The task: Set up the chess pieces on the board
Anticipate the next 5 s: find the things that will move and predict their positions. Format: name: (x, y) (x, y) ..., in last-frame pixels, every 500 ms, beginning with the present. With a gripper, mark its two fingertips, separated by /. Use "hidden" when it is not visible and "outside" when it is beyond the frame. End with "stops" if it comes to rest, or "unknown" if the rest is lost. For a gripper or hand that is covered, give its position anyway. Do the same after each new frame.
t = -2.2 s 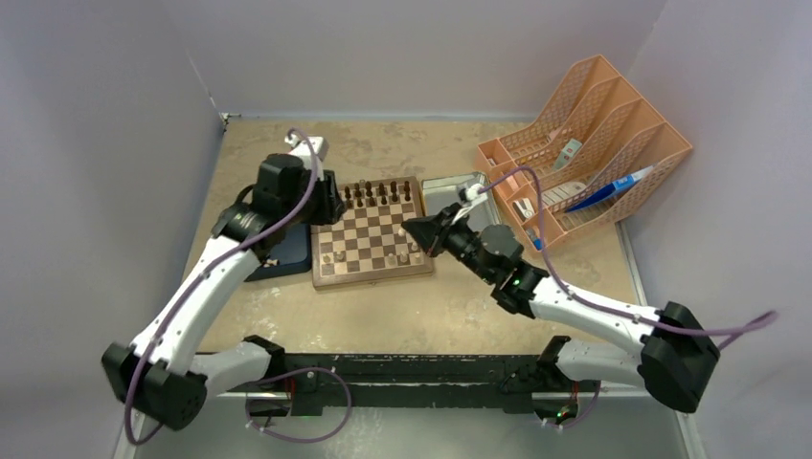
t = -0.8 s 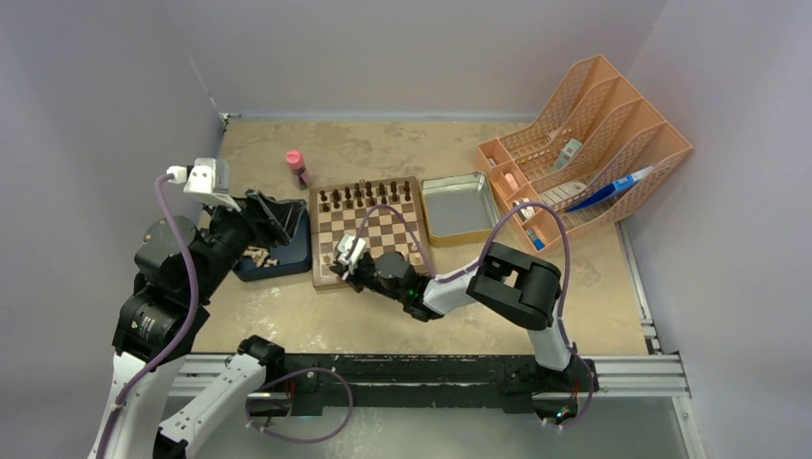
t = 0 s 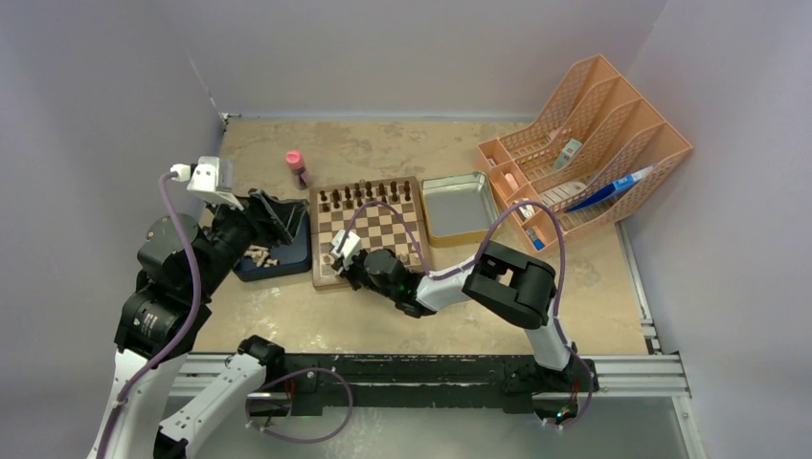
robot's left gripper: (280, 195)/(306, 198) (281, 195)/(308, 198) (290, 194)/(317, 197) (304, 202)/(331, 200) (260, 224)/(272, 208) (252, 242)/(254, 224) (254, 252)/(254, 234) (254, 254)/(255, 236) (251, 250)/(252, 235) (257, 241)/(259, 227) (261, 244)/(263, 233)
robot's right gripper: (333, 263)/(334, 261) (334, 263)/(337, 259) (335, 266)/(342, 258) (344, 253)/(354, 245) (374, 246)/(383, 238) (380, 247)/(390, 239) stops

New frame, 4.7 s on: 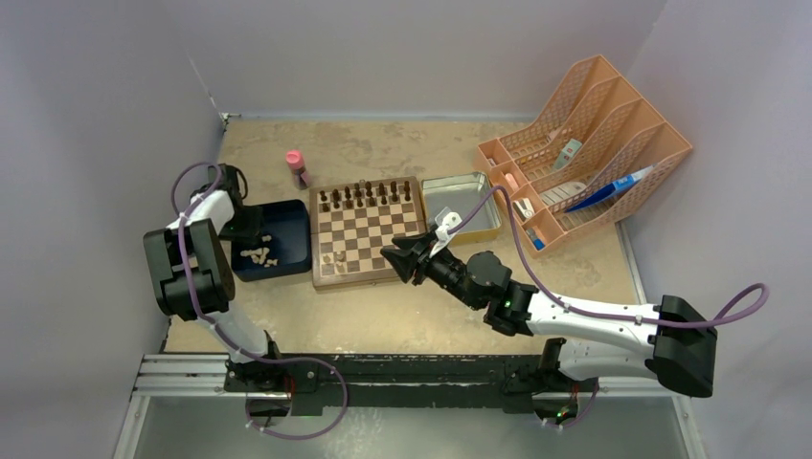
light wooden chess pawn: (265, 238) (267, 240) (264, 228) (269, 214) (293, 207) (326, 204) (356, 207) (369, 211) stops
robot's left gripper: (259, 240)/(261, 227) (263, 245)/(265, 236) (264, 238)/(265, 233) (262, 215)/(264, 211) (294, 200)/(297, 197) (325, 203)/(328, 202) (355, 205)/(358, 207) (371, 211)/(373, 213) stops
robot's right gripper: (381, 248)/(391, 239) (381, 248)/(391, 239) (382, 246)/(392, 238) (382, 242)/(392, 236) (384, 221)/(393, 217) (376, 203)/(387, 199) (374, 195)/(382, 194) (376, 200)/(374, 203) (375, 205)/(371, 214) stops

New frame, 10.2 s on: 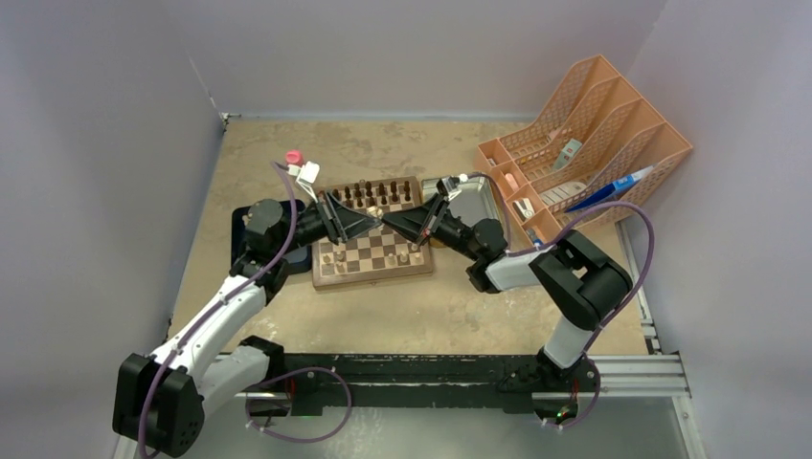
light wooden chess pawn: (374, 212) (380, 189) (392, 178) hidden hidden hidden hidden hidden (402, 247) stops
robot's left gripper: (378, 219)/(380, 219) (356, 228)/(359, 229) (328, 225)/(333, 227) (313, 224)/(318, 225) stops
robot's right gripper: (382, 216)/(382, 217) (388, 208)/(388, 208) (398, 168)/(399, 168) (407, 204)/(409, 204) (404, 232)/(406, 229) (398, 236)/(402, 232) (391, 239)/(398, 232) (396, 225)/(405, 220) (397, 229)/(404, 225) (397, 232)/(403, 229) (400, 233)/(402, 232)

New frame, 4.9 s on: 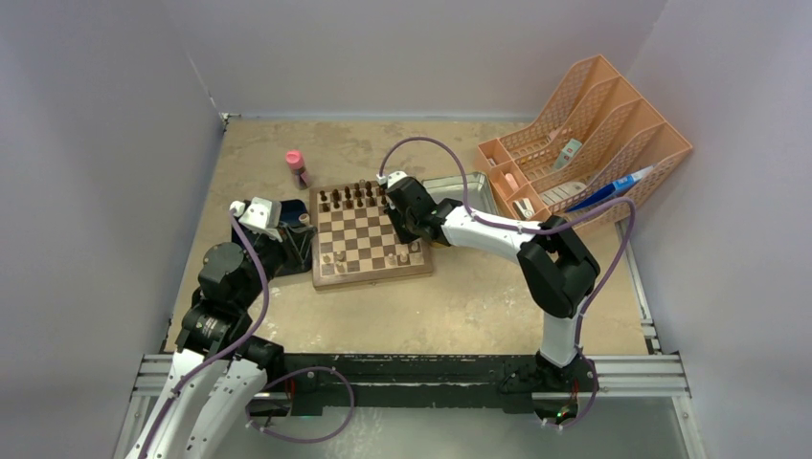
light wooden chess piece: (304, 218) (304, 218) (304, 218) (304, 218) (311, 221) (322, 225) (330, 229) (333, 230) (335, 230) (340, 231) (348, 238)
robot's left gripper: (310, 224)/(314, 226) (310, 224)/(314, 226) (310, 224)/(315, 226) (310, 224)/(315, 226) (310, 224)/(315, 226) (321, 228)/(326, 229) (340, 236)/(342, 233) (345, 238)/(345, 235) (345, 236)/(345, 233) (339, 243)/(346, 231) (316, 235)/(337, 234)
robot's right gripper: (400, 233)/(402, 232) (401, 234)/(403, 233) (399, 239)/(401, 238) (399, 242)/(401, 241) (397, 244)/(403, 240) (388, 215)/(395, 211) (362, 249)/(371, 233) (341, 251)/(351, 234) (340, 241)/(344, 237) (346, 240)/(349, 236) (352, 242)/(355, 239)

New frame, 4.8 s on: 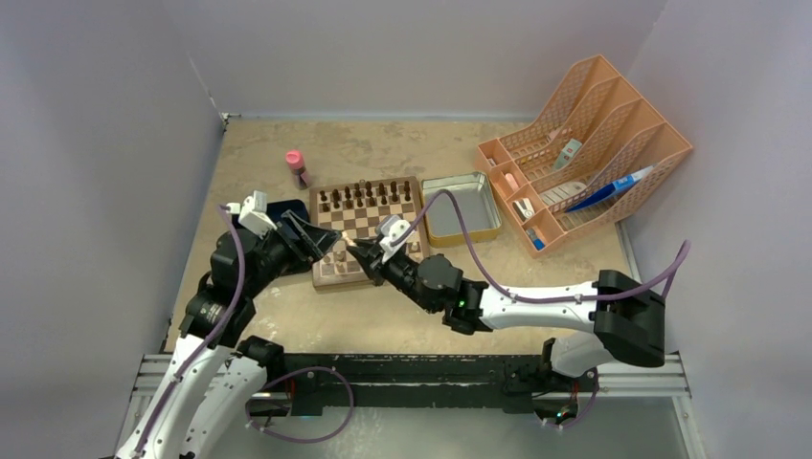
light wooden chess piece: (348, 238) hidden hidden hidden hidden hidden hidden (365, 262) stops
robot's left gripper: (321, 240)/(339, 232) (310, 229)/(336, 243) (301, 225)/(330, 246) (295, 224)/(326, 244) (296, 225)/(328, 247) (297, 226)/(329, 247) (292, 225)/(326, 238) (307, 237)/(336, 240) (303, 236)/(321, 228) (259, 229)/(266, 217) (248, 236)/(255, 224)
robot's right gripper: (349, 243)/(352, 240) (353, 243)/(356, 240) (363, 263)/(366, 261) (362, 264)/(365, 262) (362, 264)/(369, 258) (360, 263)/(371, 256) (362, 242)/(376, 233) (375, 236)/(390, 228) (386, 237)/(401, 229) stops

